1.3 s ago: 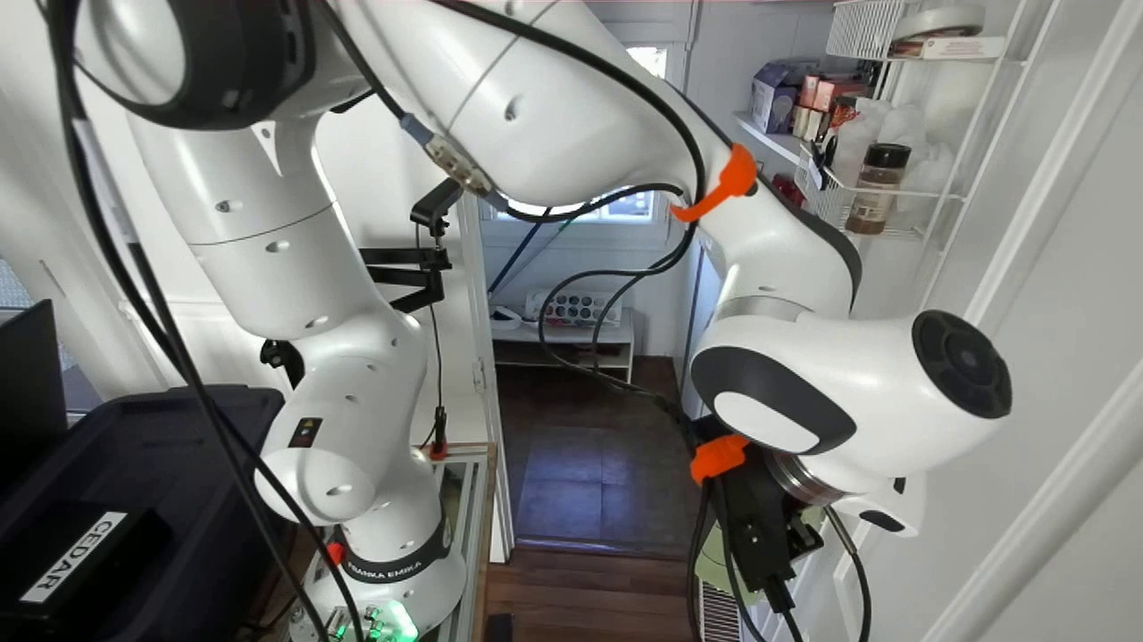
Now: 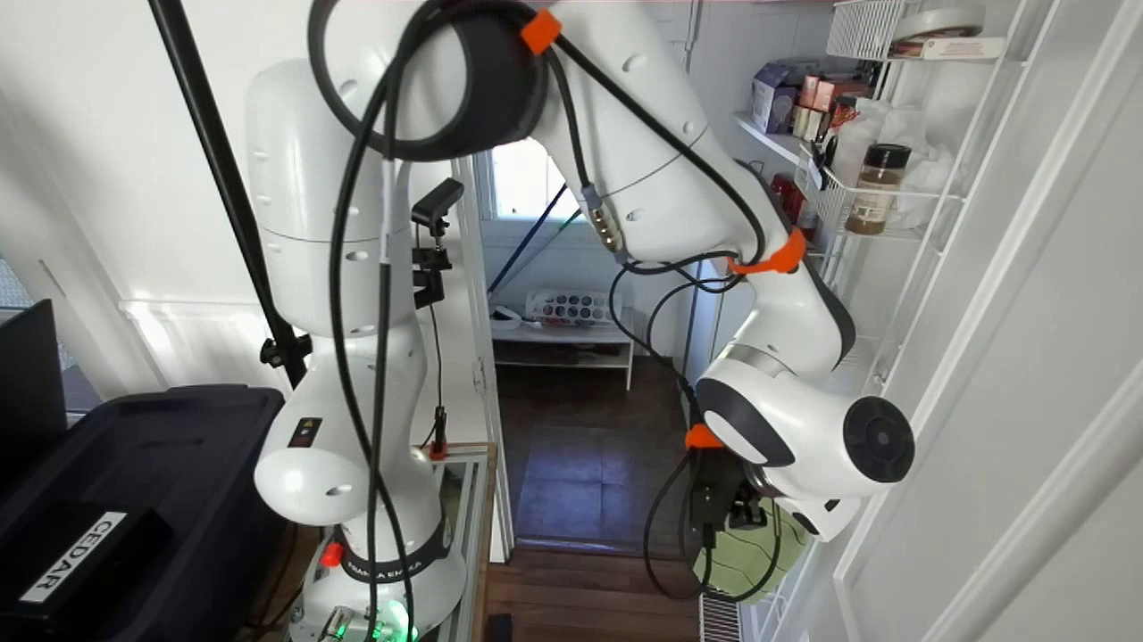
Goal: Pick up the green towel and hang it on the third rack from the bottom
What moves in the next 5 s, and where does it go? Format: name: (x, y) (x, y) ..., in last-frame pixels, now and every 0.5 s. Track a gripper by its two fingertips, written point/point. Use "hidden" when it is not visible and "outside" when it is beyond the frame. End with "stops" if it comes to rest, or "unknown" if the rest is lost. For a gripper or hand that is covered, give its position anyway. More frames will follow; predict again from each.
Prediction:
green towel: (750, 540) (750, 540) (750, 540) (750, 540) (751, 540) (752, 539) (771, 553) (789, 555) (790, 543) (799, 522) (800, 510)
gripper: (723, 507)/(721, 448) (734, 501)/(744, 448) (756, 501)/(769, 451) (782, 505)/(790, 454) (790, 499)/(793, 466) (794, 488)/(794, 484) (805, 487)/(805, 484) (826, 481)/(826, 479) (813, 455)/(813, 452) (822, 412)/(821, 410) (821, 405)/(819, 402)

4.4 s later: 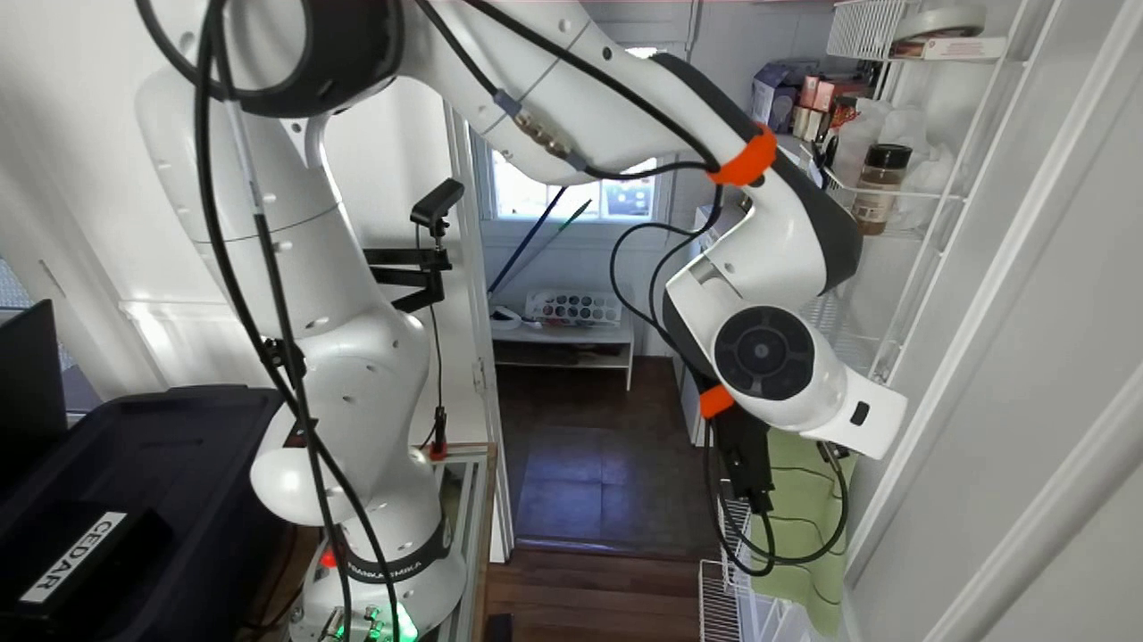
green towel: (798, 524) (800, 512) (811, 488) (825, 440) (823, 397) (813, 373) stops
gripper: (819, 421)/(818, 418) (820, 405)/(818, 402) (836, 383)/(835, 381) (848, 323)/(845, 321) (844, 265)/(841, 264) (827, 246)/(824, 244) (834, 260)/(832, 259) (841, 264)/(838, 263) (843, 268)/(840, 266) (841, 267)/(838, 265) (825, 260)/(823, 259)

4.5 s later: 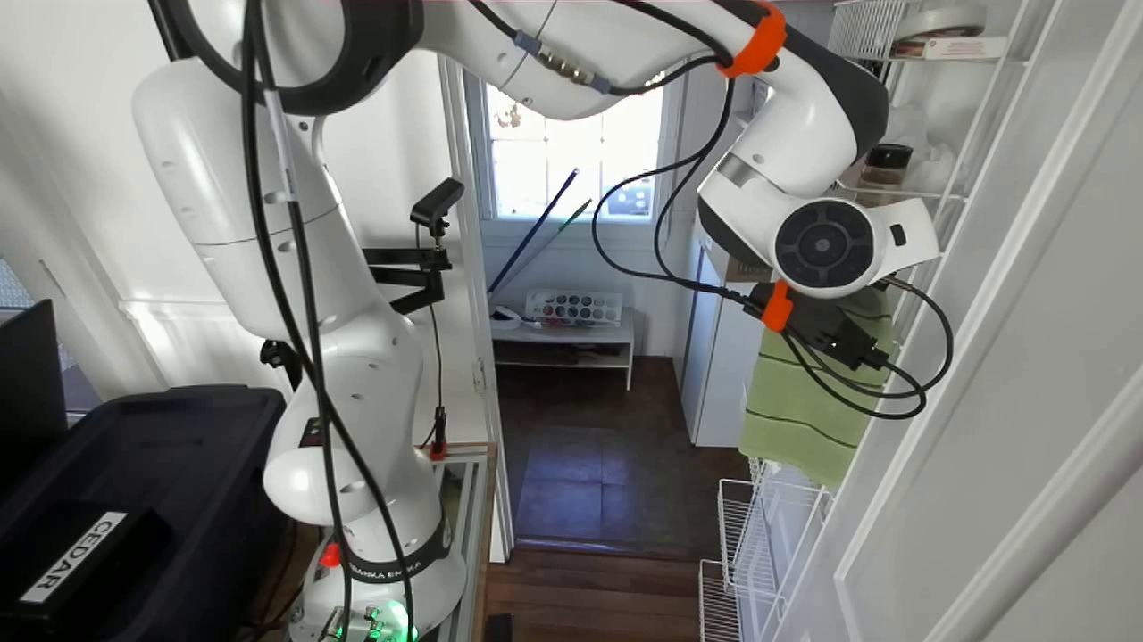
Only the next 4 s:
gripper: (840, 266)/(837, 265) (825, 260)/(822, 260) (825, 264)/(823, 264) (834, 266)/(812, 260) (852, 270)/(799, 256) (866, 269)/(801, 253) (874, 309)/(804, 288) (895, 315)/(812, 292) (895, 319)/(803, 290)

